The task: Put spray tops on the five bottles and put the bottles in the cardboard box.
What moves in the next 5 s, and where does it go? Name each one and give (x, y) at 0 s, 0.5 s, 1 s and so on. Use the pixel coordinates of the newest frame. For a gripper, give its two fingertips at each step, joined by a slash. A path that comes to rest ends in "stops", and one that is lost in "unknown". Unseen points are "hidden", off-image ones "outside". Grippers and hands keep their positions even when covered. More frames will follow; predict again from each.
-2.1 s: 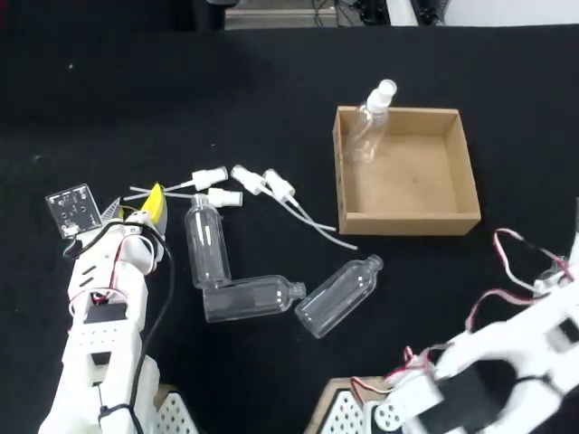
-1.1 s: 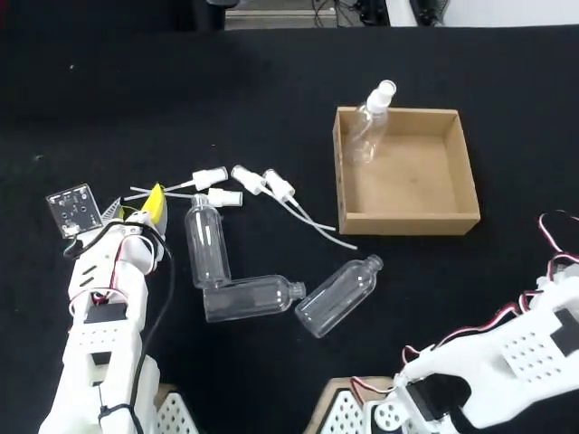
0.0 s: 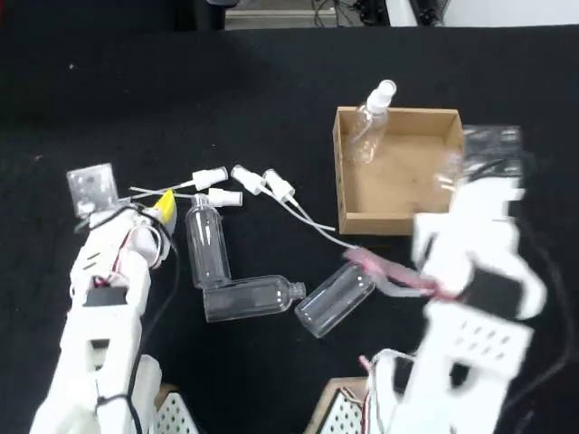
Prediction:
clear plastic bottle: (460, 206) (341, 216) (307, 223) stops
white spray top with tube: (196, 183) (196, 183) (196, 183) (196, 183) (193, 185) (186, 188) (165, 188) (157, 186) (157, 186) (152, 171) (147, 153)
left gripper: (133, 197)/(170, 189) (144, 176)/(177, 173) (174, 169)/(205, 168) (196, 161)/(224, 157) (200, 159)/(224, 155) (201, 166)/(217, 165) (169, 165)/(184, 169) (158, 164)/(174, 169) (160, 164)/(175, 169) (154, 149)/(170, 153) (148, 132)/(163, 134)
right gripper: (447, 193)/(487, 195) (324, 219)/(360, 207) (289, 231)/(323, 215) stops

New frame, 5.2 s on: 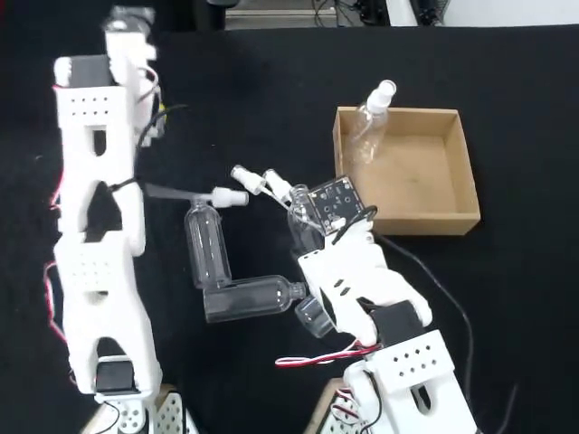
white spray top with tube: (145, 145) (143, 105) (195, 101) (238, 111) (253, 122) (282, 121) (282, 115) (286, 118) (304, 134) (308, 164) (310, 183)
left gripper: (145, 124)/(160, 126) (138, 59)/(160, 52) (178, 78)/(215, 74) (221, 80)/(260, 81) (230, 89)/(275, 90) (262, 88)/(304, 91) (261, 81)/(301, 84) (266, 85)/(305, 88) (289, 99)/(327, 106) (270, 97)/(322, 106) (234, 78)/(292, 85)
right gripper: (289, 232)/(323, 217) (287, 231)/(321, 214) (288, 226)/(332, 212) (290, 229)/(336, 216) stops

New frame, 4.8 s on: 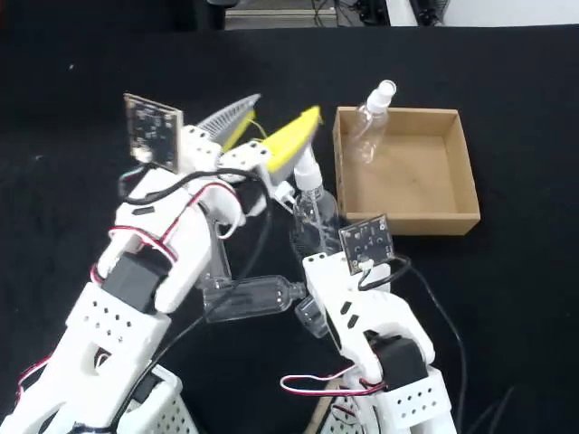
clear plastic bottle: (318, 225) (318, 225) (318, 225) (318, 225) (337, 224) (380, 222) (468, 216) (539, 215) (544, 217) (557, 238) (563, 250)
white spray top with tube: (310, 183) (310, 183) (310, 183) (312, 187) (334, 191) (384, 184) (478, 178) (558, 178) (563, 183) (574, 214) hidden
left gripper: (260, 95)/(318, 107) (248, 93)/(304, 102) (256, 102)/(311, 113) (255, 102)/(308, 116) (249, 129)/(299, 144) (206, 165)/(253, 172) (199, 194)/(245, 206) (200, 202)/(244, 211) stops
right gripper: (291, 231)/(337, 218) (291, 231)/(337, 218) (291, 231)/(337, 218) (292, 231)/(338, 218) (311, 225)/(358, 216) (356, 210)/(403, 211) (446, 188)/(500, 205) (522, 185)/(570, 212) (531, 191)/(571, 216) (547, 216)/(577, 241) (551, 227)/(577, 252)

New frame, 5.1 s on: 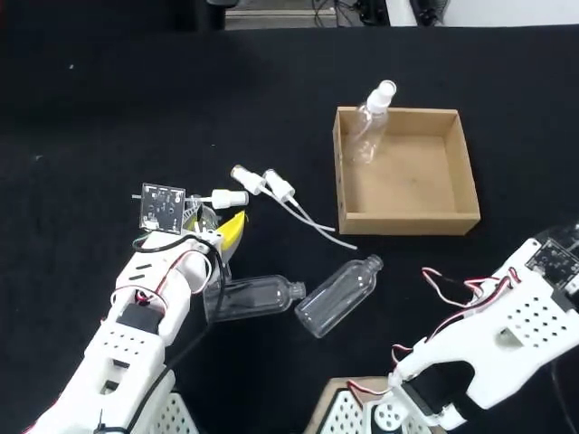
right gripper: (552, 228)/(577, 253) (550, 233)/(577, 267) (548, 232)/(577, 265) (547, 230)/(577, 263) outside outside outside outside outside outside outside

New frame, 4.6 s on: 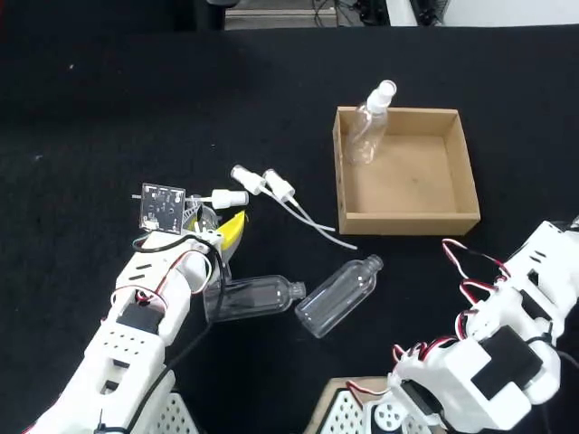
clear plastic bottle: hidden hidden hidden hidden hidden hidden hidden hidden (522, 163) (433, 137) (425, 144)
white spray top with tube: hidden hidden hidden hidden hidden hidden hidden hidden (541, 134) (446, 108) (437, 115)
right gripper: outside outside outside outside outside outside outside outside (505, 132)/(548, 148) (418, 106)/(459, 118) (410, 113)/(449, 125)

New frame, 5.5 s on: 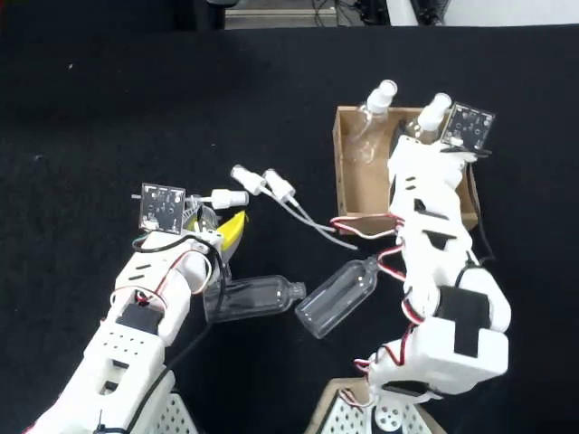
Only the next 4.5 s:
clear plastic bottle: (417, 151) (417, 146) (417, 140) (417, 135) (418, 130) (420, 129) (423, 129) (427, 132) stops
white spray top with tube: (429, 122) (429, 117) (428, 112) (428, 107) (429, 102) (431, 101) (435, 103) (440, 106) stops
right gripper: (402, 120)/(440, 132) (402, 116)/(439, 127) (402, 112)/(439, 122) (402, 108)/(439, 118) (403, 103)/(440, 114) (404, 102)/(441, 113) (406, 106)/(448, 116) (409, 116)/(453, 123) (410, 118)/(456, 125) (412, 131)/(460, 139)

